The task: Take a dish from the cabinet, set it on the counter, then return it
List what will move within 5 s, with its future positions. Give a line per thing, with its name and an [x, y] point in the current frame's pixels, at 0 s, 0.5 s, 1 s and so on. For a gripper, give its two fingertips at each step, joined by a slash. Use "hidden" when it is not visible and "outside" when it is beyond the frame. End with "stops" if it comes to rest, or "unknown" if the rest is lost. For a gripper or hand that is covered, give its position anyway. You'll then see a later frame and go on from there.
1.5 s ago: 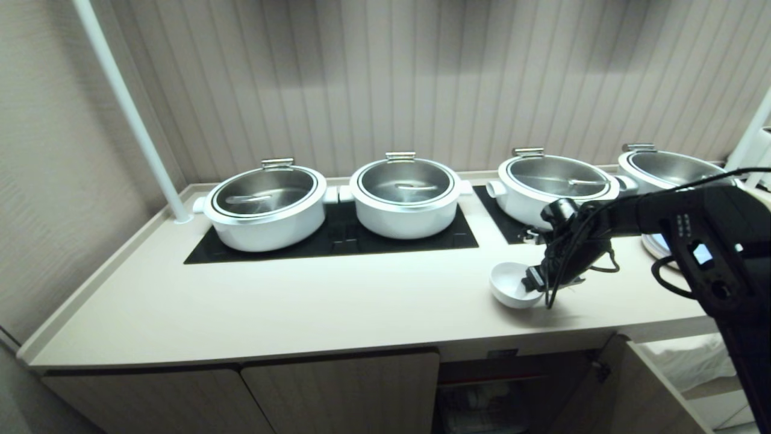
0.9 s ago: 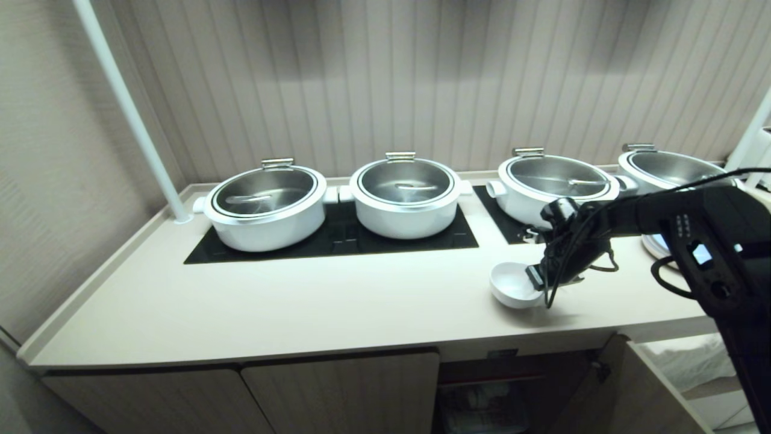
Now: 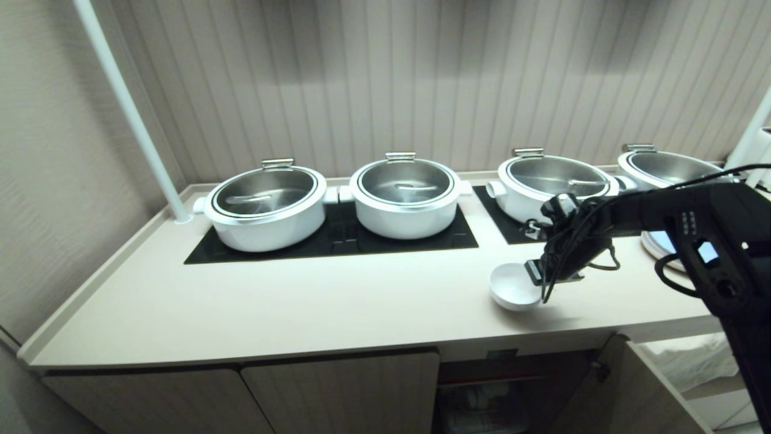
white bowl: [517, 287] [516, 281] [515, 275] [516, 271] [527, 282] [542, 302] [558, 333] [581, 382] [608, 429] [610, 433] hidden
robot's right gripper: [533, 290]/[537, 289] [530, 283]/[534, 284] [526, 277]/[531, 278] [536, 281]/[540, 282] [546, 293]/[552, 294] [562, 312]/[567, 314] [578, 341]/[584, 343] [598, 379]/[604, 380] outside outside outside

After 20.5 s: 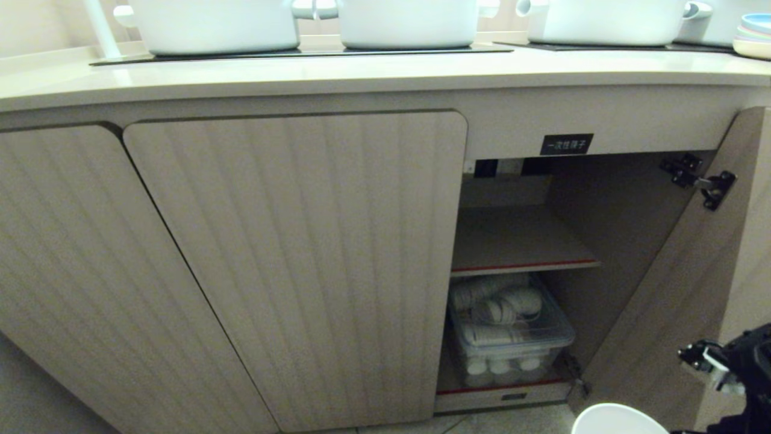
white bowl: [622, 433] [611, 403] [597, 378] [582, 355] [565, 330] [553, 306] [553, 286] [550, 275] [547, 264] [545, 253] [546, 248]
robot's right gripper: outside [639, 415]/[647, 417] [621, 390]/[628, 393] [607, 368]/[614, 371] [592, 344]/[599, 347] [580, 323]/[587, 327] [576, 304]/[582, 308] [573, 288]/[578, 292] [566, 277]/[570, 280] [564, 269]/[569, 273] [566, 264]/[570, 267]

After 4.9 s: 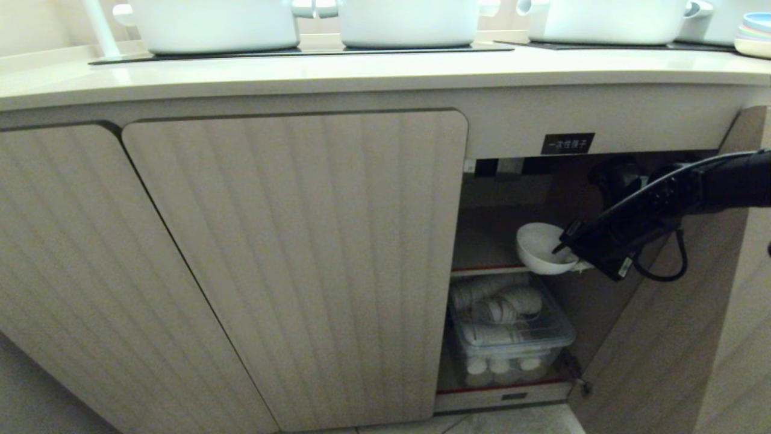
white bowl: [547, 248] [542, 246] [540, 243] [537, 240] [535, 237] [533, 235] [531, 234] [530, 235] [529, 239] stops
robot's right gripper: [566, 264]/[571, 268] [561, 262]/[566, 265] [557, 257]/[561, 261] [556, 259]/[561, 262] [553, 252]/[557, 255] [550, 249]/[555, 252] stops

